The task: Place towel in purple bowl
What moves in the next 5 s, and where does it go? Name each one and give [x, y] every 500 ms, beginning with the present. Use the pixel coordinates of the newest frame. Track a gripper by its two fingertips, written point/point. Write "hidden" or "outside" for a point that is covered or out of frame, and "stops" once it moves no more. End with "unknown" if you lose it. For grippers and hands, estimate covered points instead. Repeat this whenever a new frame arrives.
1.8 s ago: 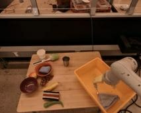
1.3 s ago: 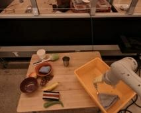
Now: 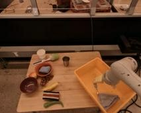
robot's right gripper: [112, 87]/[95, 82] [115, 89]/[97, 84] [118, 93]/[100, 87] [115, 94]/[103, 89] [115, 96]/[103, 92] [114, 98]/[102, 94] [113, 99]/[101, 95] [111, 100]/[100, 96] [111, 100]/[100, 97] [113, 101]/[102, 97] [114, 101]/[103, 96]

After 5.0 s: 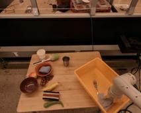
gray towel: [106, 101] [106, 101] [106, 101] [106, 101] [105, 101] [105, 101] [108, 99] [113, 93] [112, 83] [97, 78] [80, 76]
robot's right gripper: [114, 101]/[103, 96] [113, 100]/[102, 96] [113, 100]/[102, 96] [111, 99]/[105, 96] [110, 99]/[104, 96] [107, 98]/[106, 97] [109, 96]/[108, 95] [118, 89]/[117, 88] [118, 77]/[116, 77] [100, 72]/[99, 72] [82, 70]/[81, 70]

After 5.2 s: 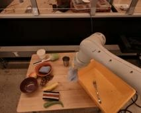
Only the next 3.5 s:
gray towel: [73, 75] [54, 77] [39, 79] [33, 81] [31, 84] [29, 85] [27, 87] [27, 87]
robot's right gripper: [75, 69]/[74, 69] [56, 71]/[55, 71] [41, 73]/[40, 73] [36, 75]/[34, 75] [34, 77]/[33, 77] [31, 80]/[30, 80] [29, 82]/[26, 82] [35, 80]/[21, 82]

